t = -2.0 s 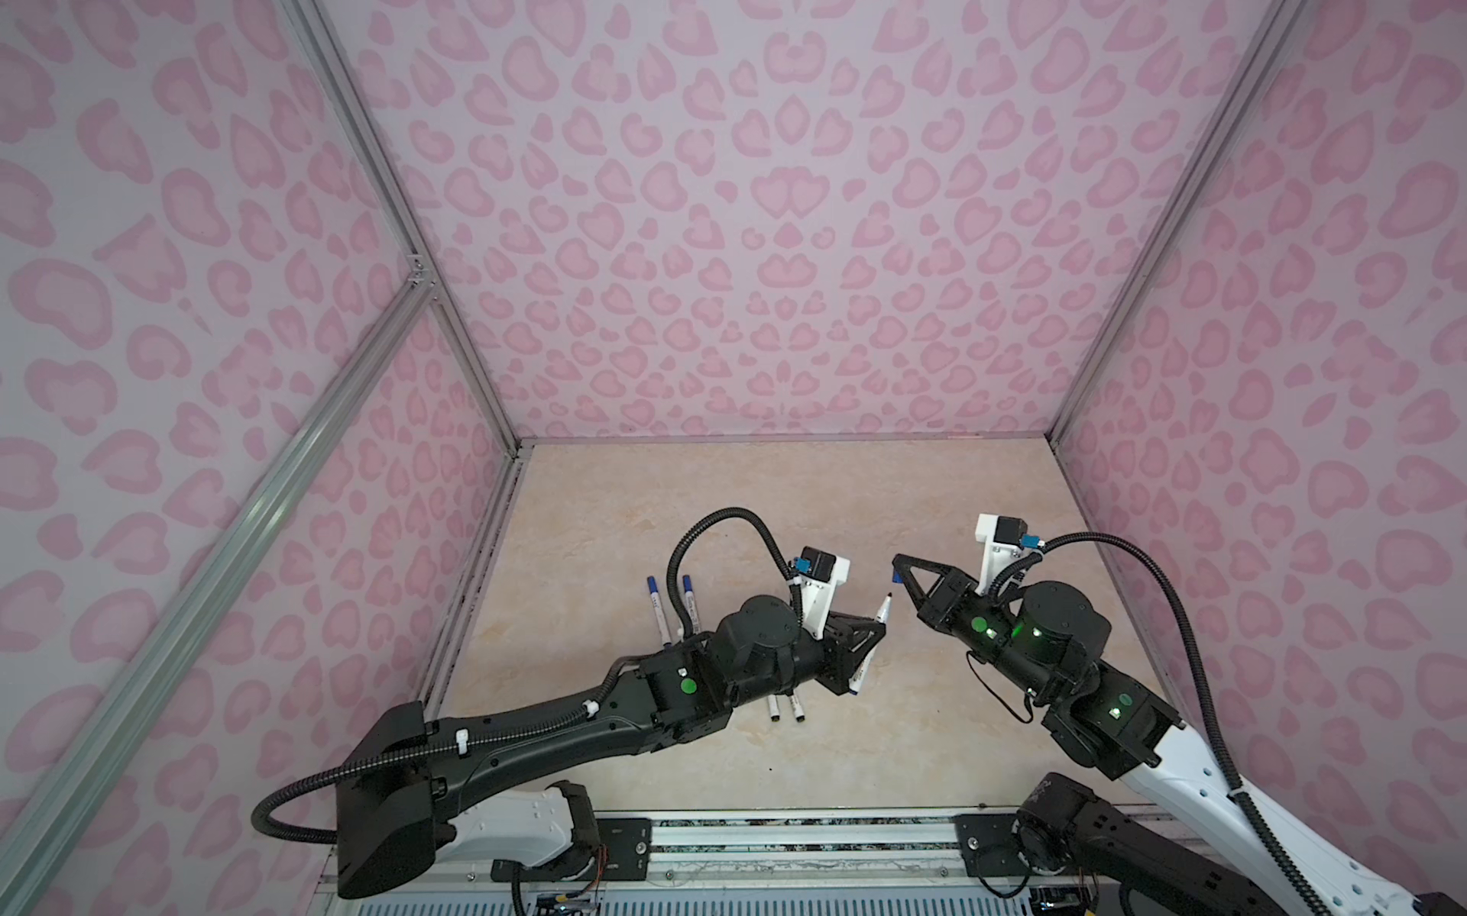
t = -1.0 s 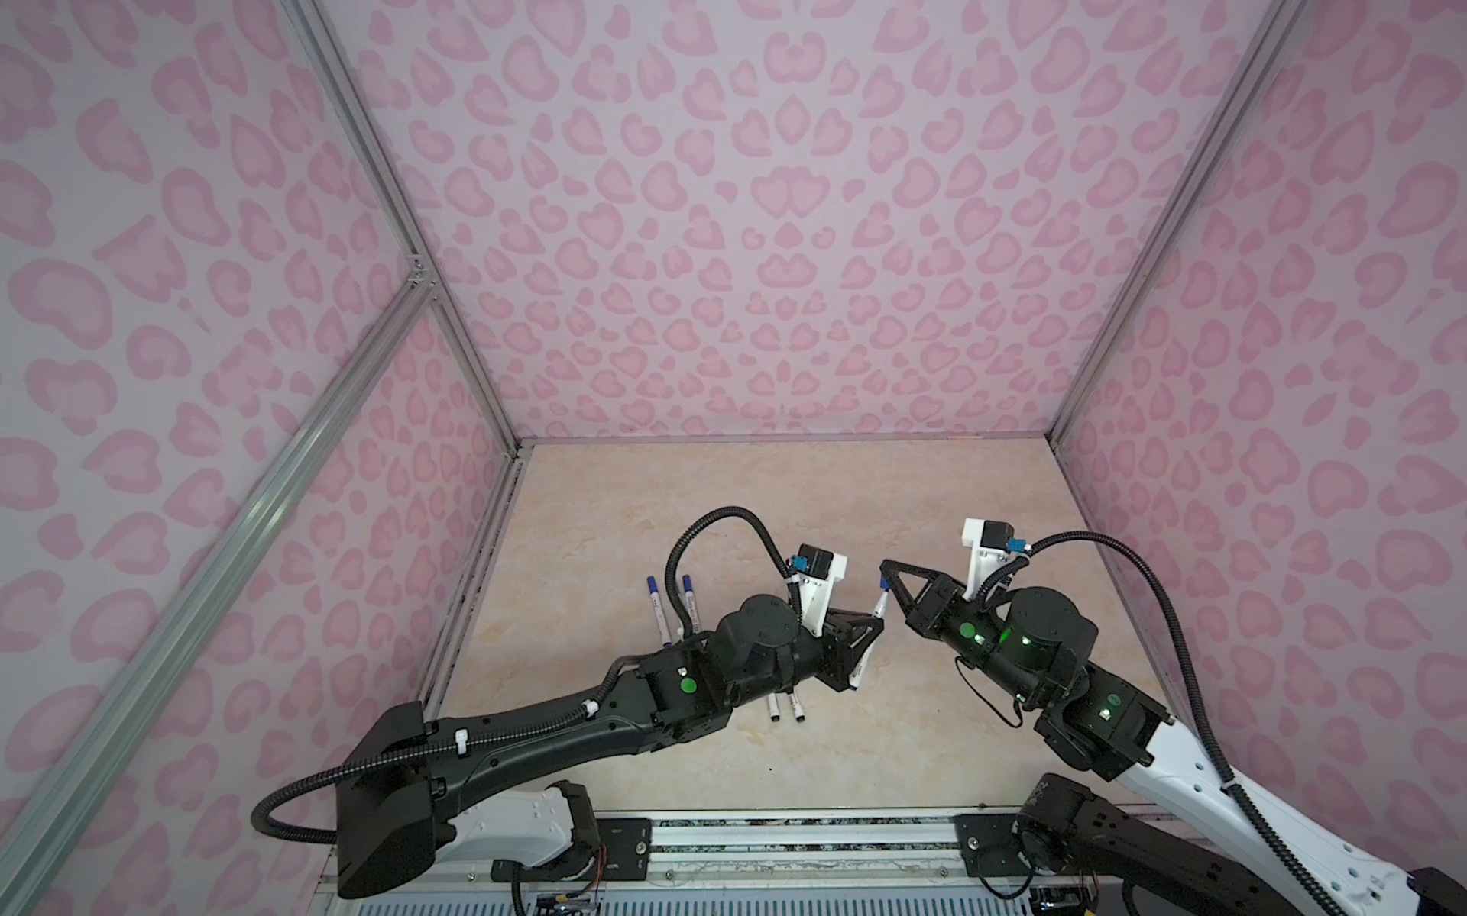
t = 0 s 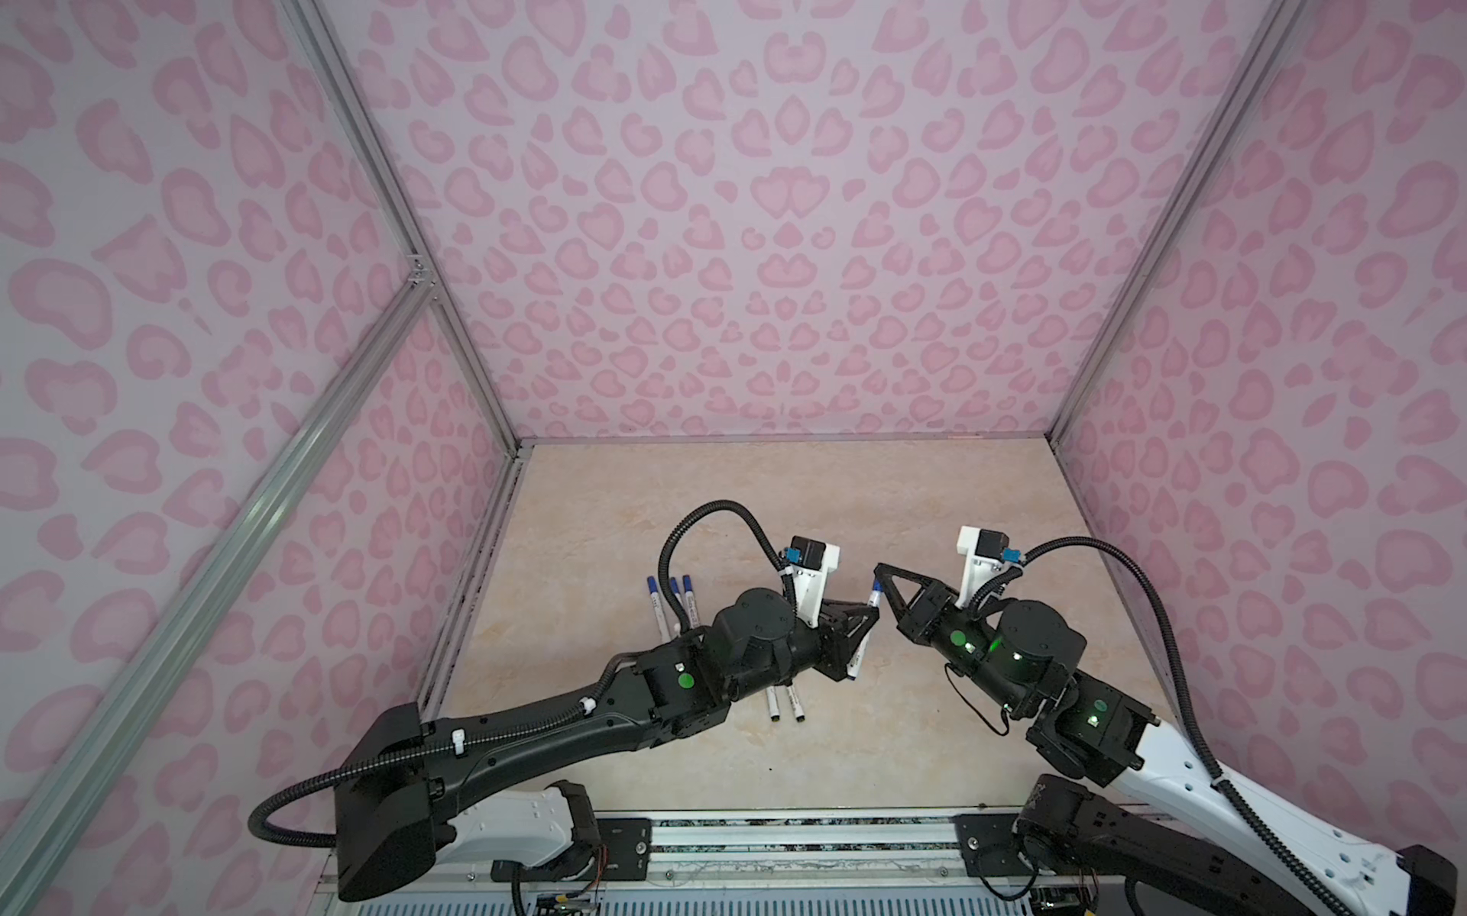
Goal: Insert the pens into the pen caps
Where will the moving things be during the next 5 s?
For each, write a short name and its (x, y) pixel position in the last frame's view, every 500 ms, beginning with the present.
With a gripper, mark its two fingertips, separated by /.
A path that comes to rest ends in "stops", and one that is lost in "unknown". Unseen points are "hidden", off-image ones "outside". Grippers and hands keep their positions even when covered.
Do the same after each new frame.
white pen with blue tip: (864, 630) (859, 624) (854, 617) (849, 614) (844, 612) (831, 597) (801, 584) (771, 592) (740, 604) (715, 614) (715, 614)
blue pen cap: (878, 584) (876, 579) (874, 574) (869, 572) (863, 570) (841, 549) (805, 536) hidden hidden hidden hidden
robot's left gripper: (870, 608)/(877, 611) (866, 598)/(873, 601) (861, 592)/(867, 595) (862, 594)/(867, 596) (851, 584)/(858, 586) (835, 556)/(841, 557) (805, 560)/(811, 560) (748, 590)/(755, 589) (726, 598)/(732, 597) (713, 597)/(719, 596) (709, 600)/(715, 599)
robot's right gripper: (876, 570)/(878, 571) (878, 565)/(881, 567) (873, 562)/(875, 563) (875, 566)/(877, 567) (863, 560)/(866, 562) (850, 579)/(850, 579) (885, 567)/(903, 576) (879, 602)/(907, 611) (878, 614)/(904, 623) (867, 616)/(893, 624) (864, 613)/(891, 621)

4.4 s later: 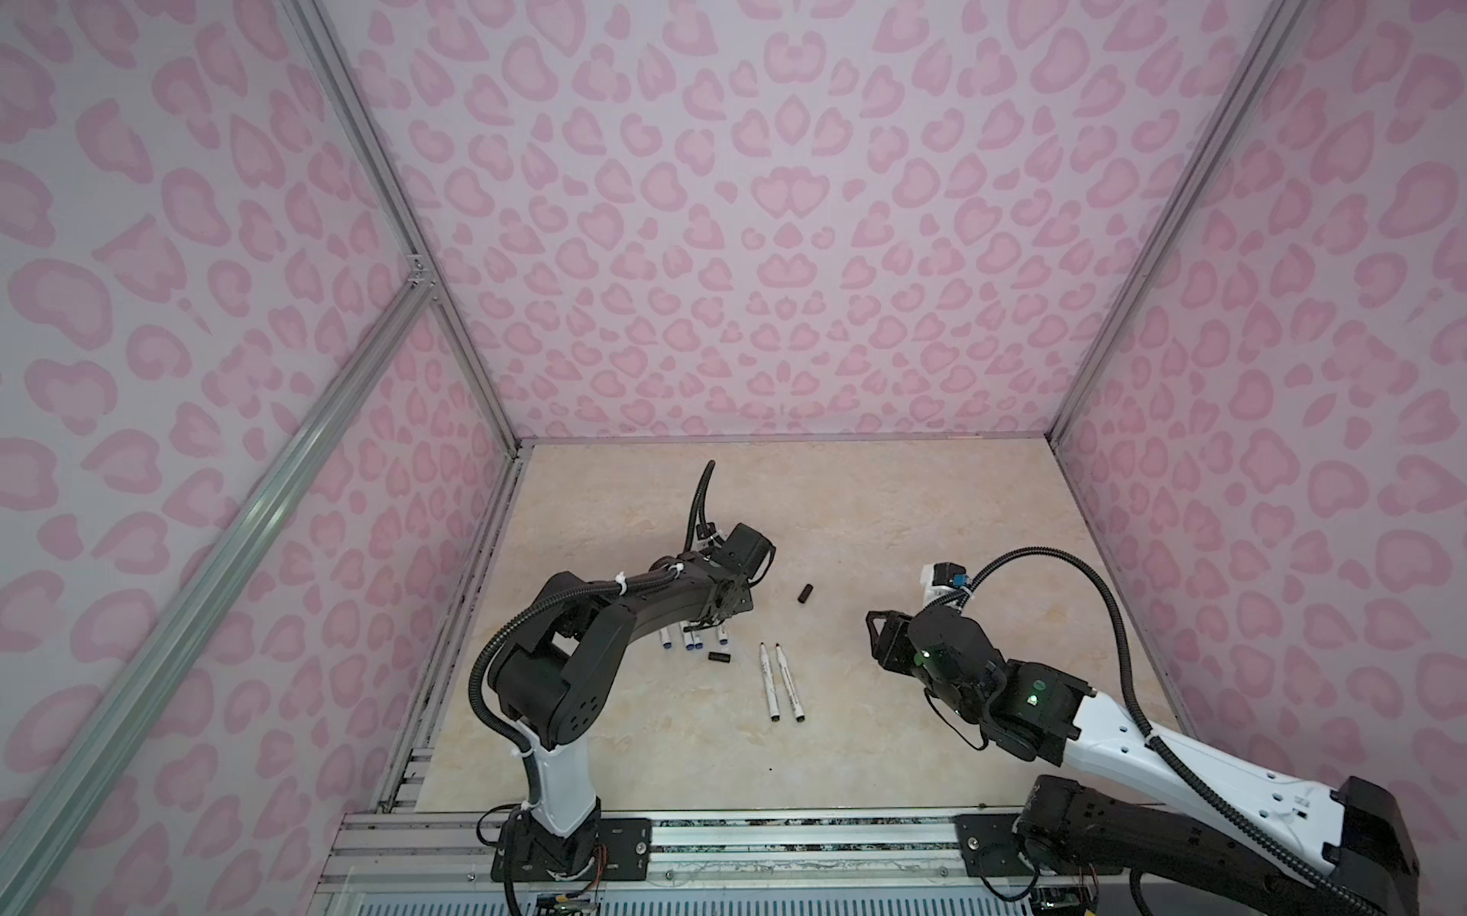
robot's left gripper: (714, 597)/(721, 596) (709, 599)/(715, 598) (707, 600)/(725, 598) (714, 589)/(742, 586) (721, 661)/(751, 659) (755, 712)/(783, 711) (788, 697)/(815, 695) (788, 688)/(811, 686) (782, 689)/(801, 687) stops
robot's right gripper: (868, 616)/(895, 624) (864, 614)/(891, 621) (865, 612)/(892, 620) (871, 605)/(898, 614) (849, 585)/(873, 592) (848, 576)/(868, 582) (872, 582)/(893, 589) (886, 578)/(907, 586) stops

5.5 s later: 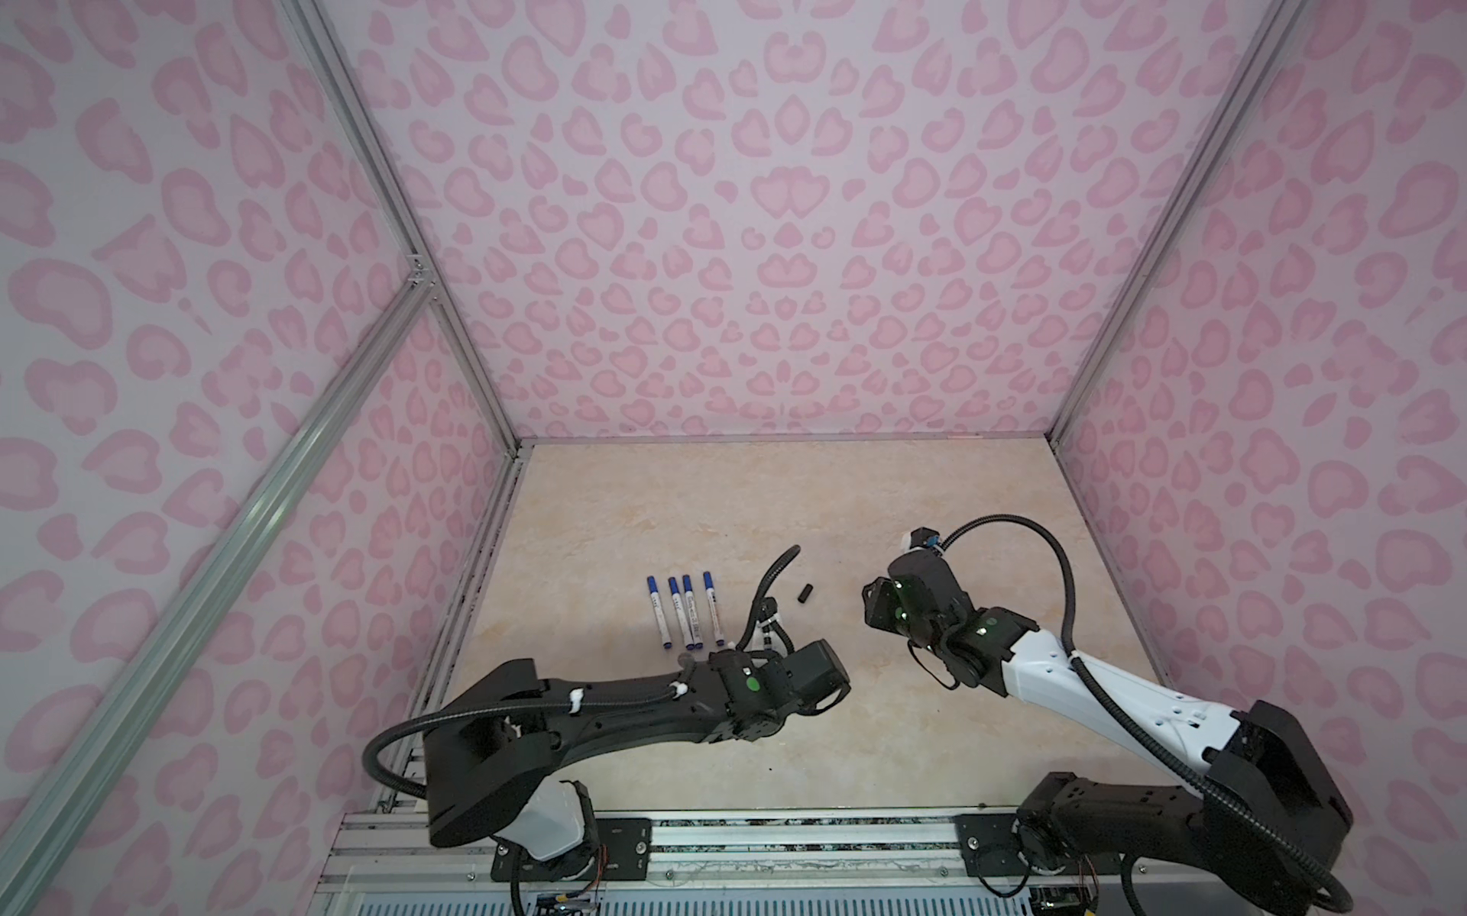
white pen with black tip: hidden (727, 694) (732, 696) (736, 693) (736, 692) (736, 692) (736, 692) (770, 682) (807, 671) (857, 655) (873, 654)
black pen cap: (805, 593) hidden hidden hidden hidden hidden hidden hidden hidden (895, 583) (898, 580)
robot's left gripper: (781, 674)/(789, 673) (724, 701)/(731, 700) (729, 705)/(737, 706) (733, 704)/(740, 704) (732, 702)/(739, 702) (732, 702)/(739, 702) (732, 703)/(740, 703) (737, 703)/(744, 703) (810, 676)/(818, 677) (857, 655)/(865, 658) (871, 654)/(879, 658)
robot's right gripper: (863, 591)/(883, 597) (807, 588)/(824, 591) (801, 589)/(819, 591) (800, 590)/(819, 592) (804, 591)/(822, 593) (806, 592)/(818, 594) (806, 590)/(818, 591) (816, 591)/(821, 592) (866, 574)/(871, 576) (902, 569)/(906, 572) (897, 569)/(900, 571)

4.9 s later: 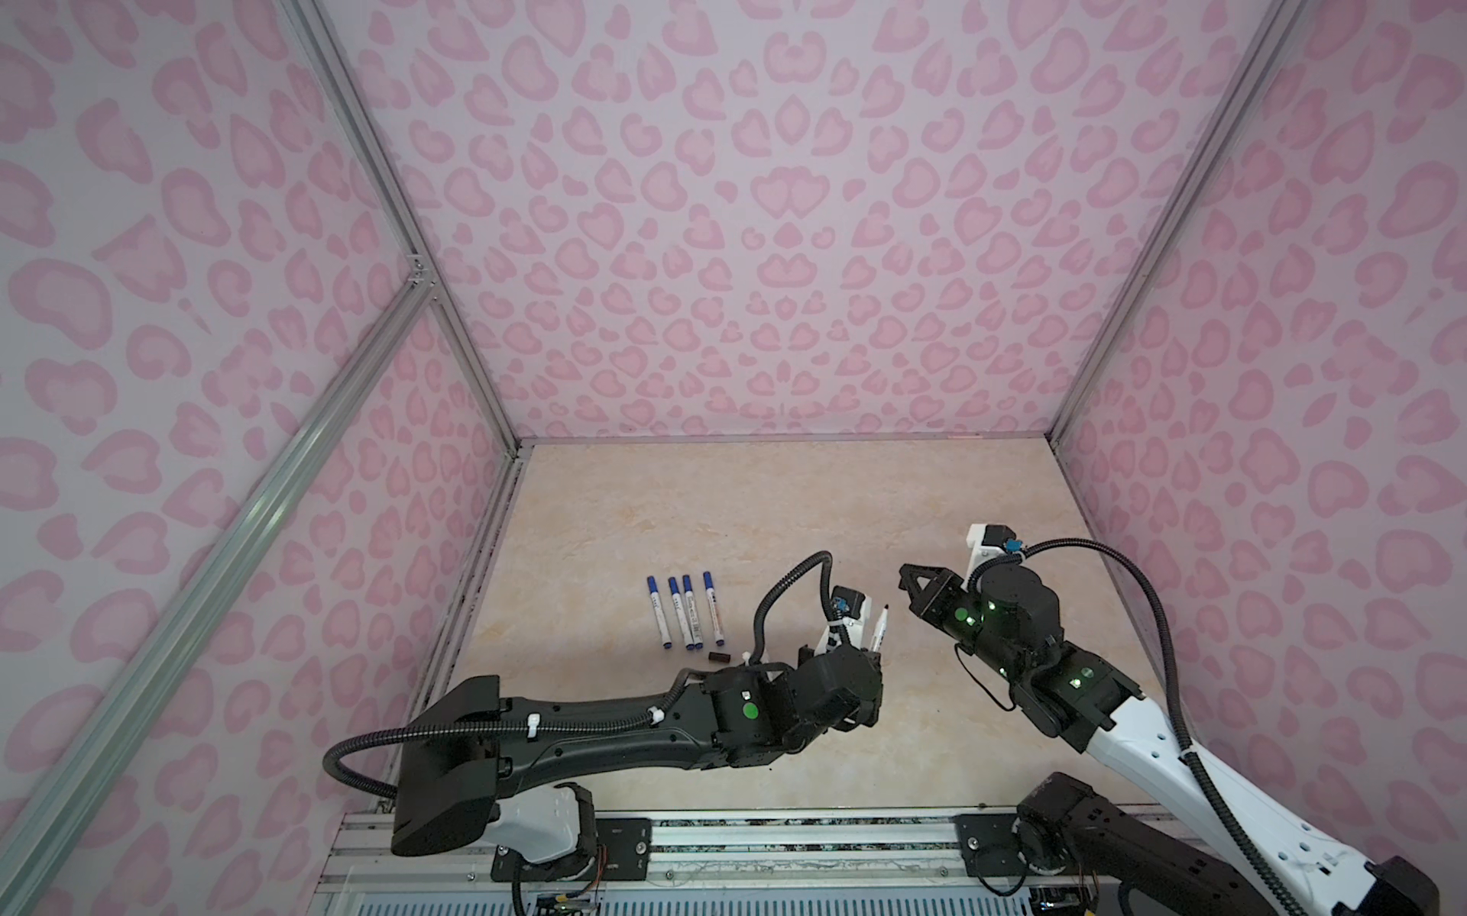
white pen with black tip: (873, 655) (873, 650) (873, 649) (872, 646) (864, 642) (851, 638) (848, 636) (848, 634) (844, 630) stops
black pen cap: (901, 579) (885, 584) (887, 586) (884, 590) (873, 593) (864, 589) (864, 586) (866, 584) (860, 579) stops
robot's left gripper: (871, 654)/(879, 657) (872, 652)/(880, 654) (872, 649)/(880, 652) (870, 649)/(878, 652) (863, 640)/(871, 643) (850, 634)/(857, 636) (841, 632)/(849, 634) (846, 626)/(854, 629) stops
robot's right gripper: (902, 569)/(906, 571) (884, 572)/(888, 574) (888, 572)/(892, 575) (883, 579)/(887, 581) (873, 584)/(877, 586) (864, 582)/(867, 583) (859, 582)/(861, 584) (866, 577)/(868, 579) (863, 570)/(866, 572) stops

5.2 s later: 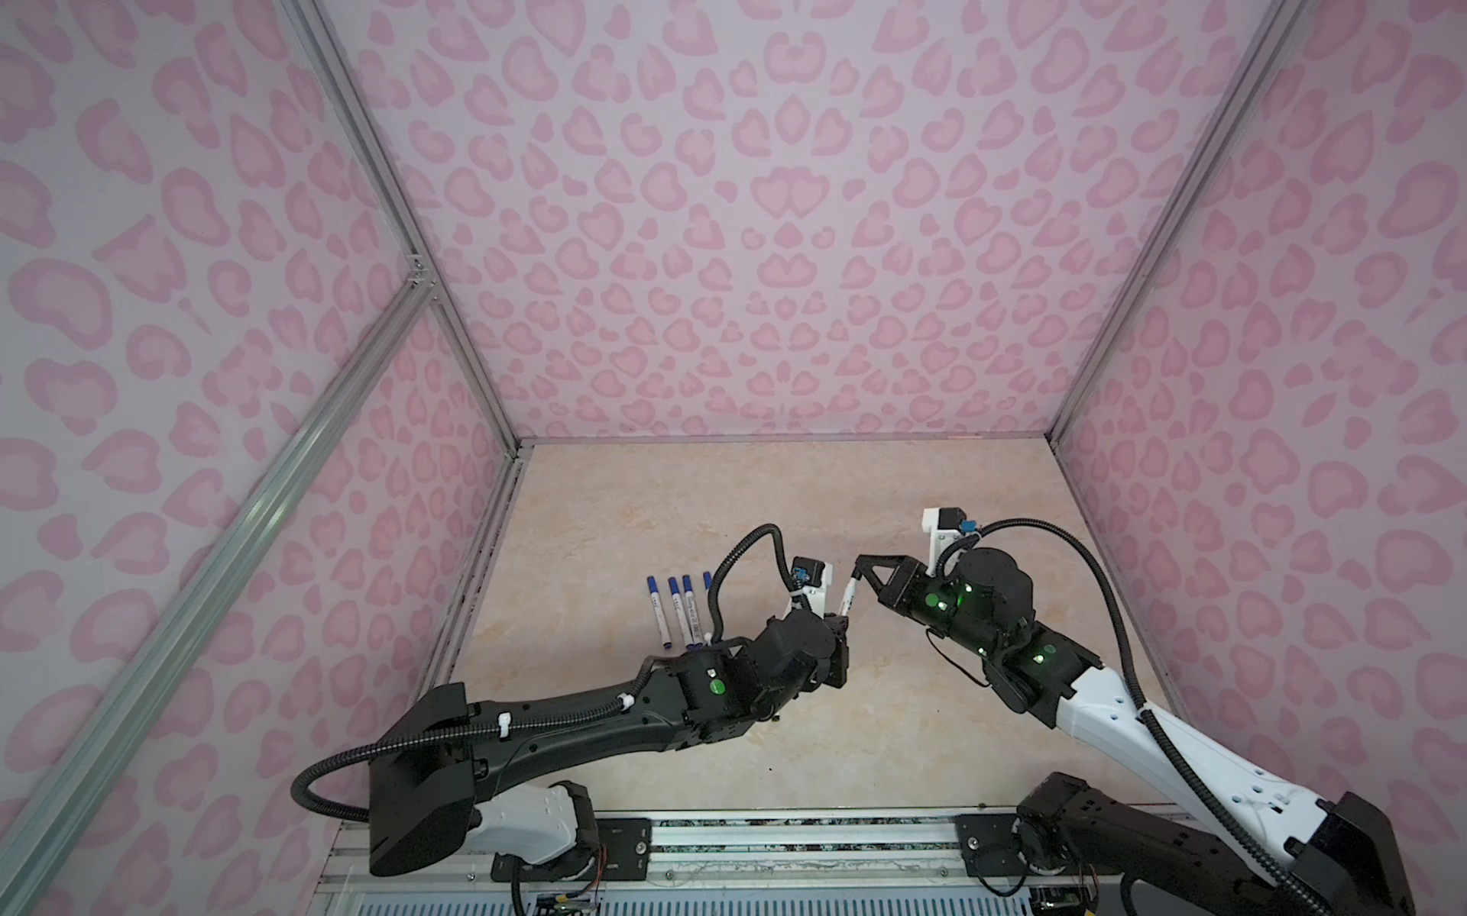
black pen cap: (857, 568) (855, 568) (846, 568) (850, 563) (850, 556) (850, 549) (864, 551) (908, 560) stops
robot's left gripper: (838, 618)/(846, 620) (836, 619)/(844, 621) (832, 617)/(839, 619) (831, 616)/(838, 619) (831, 615)/(839, 617) (833, 615)/(841, 617) (834, 613)/(842, 615) (814, 667)/(822, 669) (814, 683)/(821, 684) (812, 686)/(836, 691) (809, 691)/(831, 696)
robot's right gripper: (860, 559)/(863, 561) (856, 562)/(858, 564) (849, 559)/(851, 561) (855, 550)/(857, 552) (852, 553)/(854, 554) (852, 541)/(854, 543) (859, 538)/(861, 539) (914, 552)/(918, 554) stops

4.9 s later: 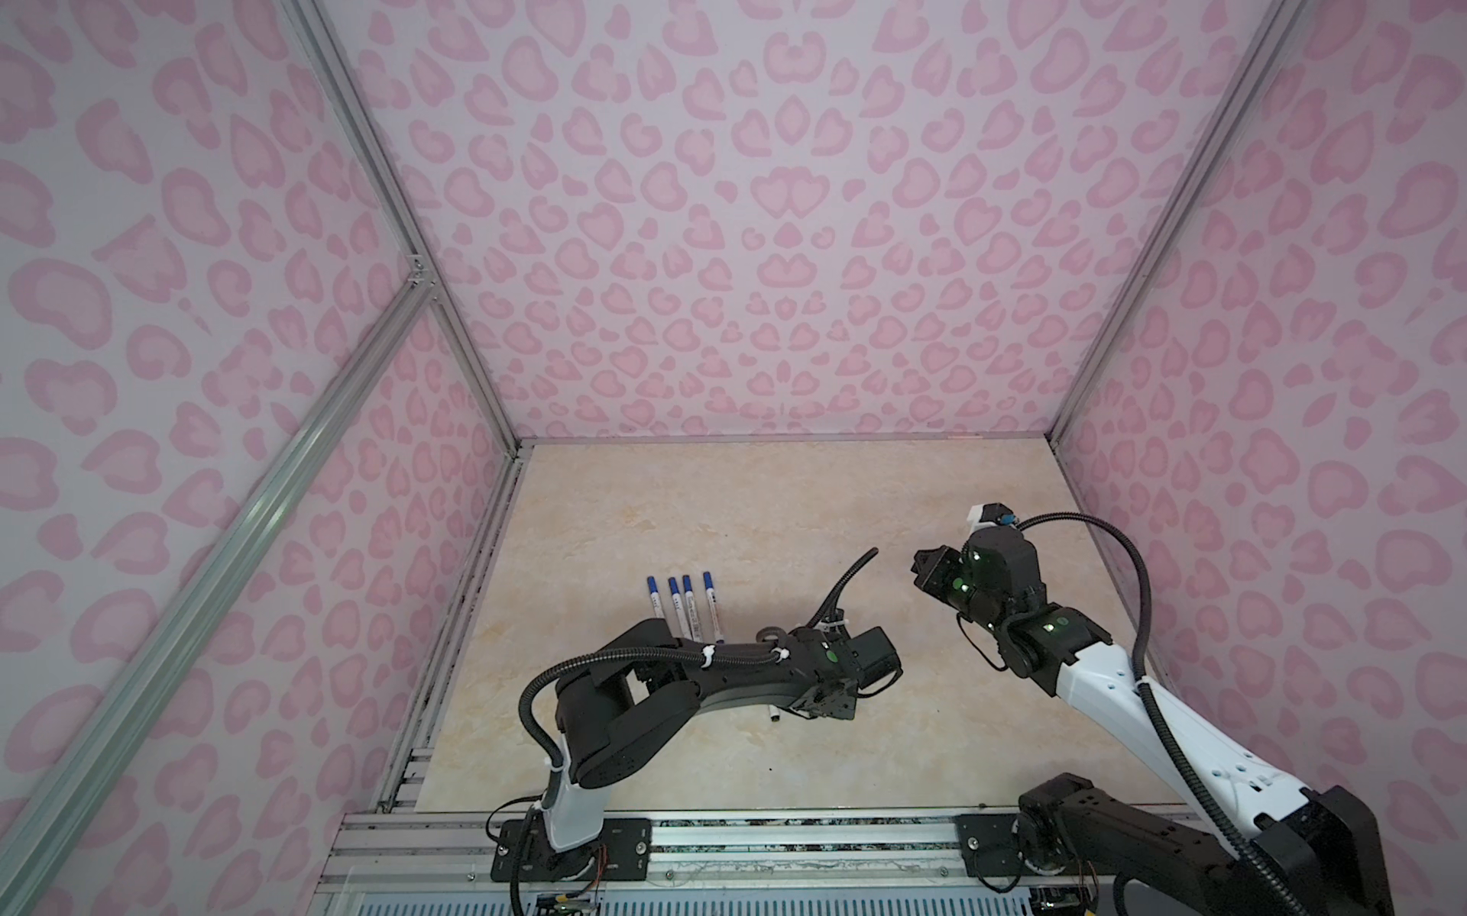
white pen with black tip: hidden (821, 678) (817, 672) (813, 646) (812, 636) (813, 631) (812, 628) (811, 627) (809, 627) hidden hidden
black pen cap: (915, 566) (918, 567) (916, 569) (891, 572) (841, 569) (831, 572) (826, 571) (823, 574) (821, 577) stops
robot's left gripper: (811, 692)/(833, 698) (811, 682)/(831, 687) (819, 680)/(821, 681) (822, 629)/(827, 630) (816, 633)/(822, 634) (819, 626)/(824, 628) (815, 627)/(821, 628) (814, 626)/(820, 627) (813, 624)/(819, 626) stops
robot's right gripper: (919, 555)/(922, 557) (922, 557)/(926, 559) (922, 557)/(926, 559) (881, 566)/(885, 568) (837, 562)/(840, 563) (823, 566)/(826, 567) (826, 561)/(830, 562) (822, 567)/(825, 569) (819, 568)/(822, 570) (817, 573)/(820, 574) (813, 579)/(816, 580)

